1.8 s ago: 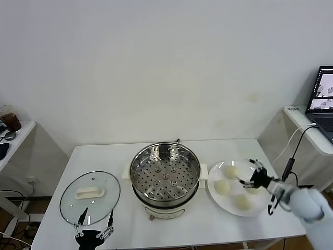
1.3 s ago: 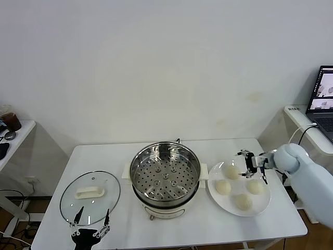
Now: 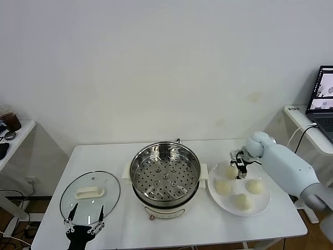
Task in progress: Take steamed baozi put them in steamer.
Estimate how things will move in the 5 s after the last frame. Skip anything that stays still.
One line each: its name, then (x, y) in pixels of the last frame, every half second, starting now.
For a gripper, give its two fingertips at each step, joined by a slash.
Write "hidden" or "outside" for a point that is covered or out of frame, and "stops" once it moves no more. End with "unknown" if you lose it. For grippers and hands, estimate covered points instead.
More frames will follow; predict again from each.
white steamed baozi: (232, 172) (234, 169) (218, 141) (181, 149) (163, 156) (161, 159) stops
robot's left gripper: (77, 204)/(102, 206) (78, 203)/(103, 205) (78, 199)/(103, 202) (70, 197)/(96, 199) (66, 198)/(92, 199) (64, 199)/(91, 200) (61, 198)/(88, 199) (60, 195)/(88, 197) (61, 195)/(89, 198) (59, 197)/(87, 199) (59, 197)/(87, 199)
robot's right gripper: (231, 167)/(235, 179) (232, 162)/(236, 172) (208, 133)/(214, 144) (165, 144)/(177, 152) (156, 157)/(168, 161) (154, 158)/(169, 161) (163, 141)/(180, 151) (212, 144)/(223, 161) (228, 165)/(236, 183) (221, 175)/(228, 192) (218, 179)/(224, 193)

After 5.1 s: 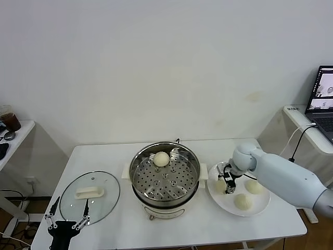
white steamed baozi: (223, 186) (225, 181) (220, 157) (183, 155) (161, 161) (154, 167) (147, 172) stops
robot's left gripper: (59, 197)/(87, 199) (60, 196)/(88, 199) (65, 192)/(92, 194) (63, 187)/(91, 190) (58, 188)/(86, 190) (58, 188)/(86, 190) (60, 187)/(87, 189) (63, 187)/(90, 190) (63, 190)/(90, 193) (58, 193)/(86, 195) (57, 193)/(84, 196)
robot's right gripper: (218, 180)/(224, 193) (221, 177)/(226, 188) (218, 150)/(223, 161) (175, 148)/(179, 161) (148, 161)/(151, 173) (143, 167)/(146, 179) (151, 154)/(158, 172) (206, 153)/(216, 171) (243, 178)/(253, 198) (243, 187)/(252, 206) (238, 192)/(245, 208)

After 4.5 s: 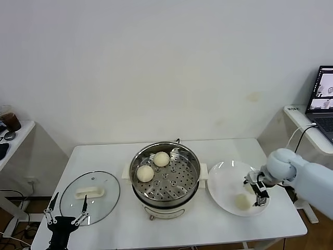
white steamed baozi: (243, 202) (242, 201) (242, 197) (223, 164) (206, 158) (188, 169) (171, 181) (164, 185) stops
robot's right gripper: (243, 187)/(252, 206) (238, 192)/(245, 208) (240, 192)/(244, 201) (230, 159)/(234, 168) (178, 150)/(186, 158) (157, 174)/(168, 178) (157, 185)/(170, 186) (155, 176)/(176, 178) (182, 146)/(199, 158) (235, 150)/(245, 167) (251, 167)/(259, 184)

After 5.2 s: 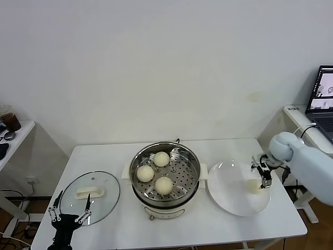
white steamed baozi: (255, 186) (255, 185) (255, 184) (245, 170) (200, 154) (186, 158) (179, 166) stops
robot's left gripper: (62, 191)/(89, 194) (62, 192)/(88, 195) (62, 192)/(88, 195) (64, 189)/(91, 192) (65, 188)/(91, 191) (60, 188)/(87, 191) (60, 188)/(87, 191) (62, 187)/(89, 190) (61, 187)/(88, 190) (59, 184)/(87, 187) (61, 189)/(83, 196)
robot's right gripper: (251, 171)/(259, 188) (250, 178)/(257, 193) (252, 181)/(255, 190) (247, 164)/(251, 173) (198, 145)/(202, 155) (176, 158)/(180, 168) (175, 163)/(181, 175) (172, 153)/(178, 171) (171, 130)/(165, 150) (204, 128)/(186, 142) (257, 162)/(235, 167)

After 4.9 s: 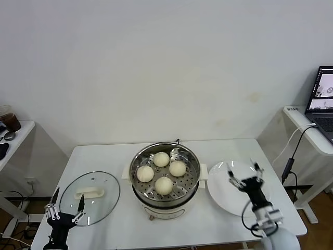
glass lid with cream handle: (90, 198) (90, 198) (90, 198) (90, 198) (90, 198) (85, 199) (80, 191) (94, 176) (129, 169) (152, 170) (160, 170)
robot's left gripper: (58, 187)/(83, 193) (76, 189)/(87, 201) (88, 187)/(91, 200) (88, 179)/(90, 191) (86, 177)/(87, 186) (85, 181)/(85, 183) (72, 177)/(73, 179) (79, 153)/(81, 155) (120, 145)/(121, 147) (148, 146)/(148, 148) (155, 146)/(155, 148)
robot's right gripper: (250, 154)/(228, 160) (268, 187)/(246, 190) (268, 197)/(246, 200) (268, 200)/(246, 203) (266, 201)/(244, 204) (262, 200)/(240, 204) (258, 199)/(236, 204) (252, 200)/(230, 206) (247, 200)/(226, 206) (243, 198)/(223, 204) (241, 198)/(221, 205)

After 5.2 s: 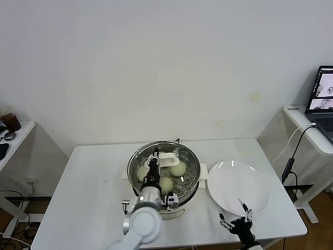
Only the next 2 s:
robot's left gripper: (157, 148)/(157, 150) (161, 150)/(161, 152) (160, 149)/(161, 154) (150, 156)/(162, 170) (114, 186)/(141, 195)
robot's right gripper: (241, 198)/(221, 205) (240, 198)/(220, 206) (240, 199)/(220, 206) (239, 200)/(219, 208) (234, 203)/(214, 211)

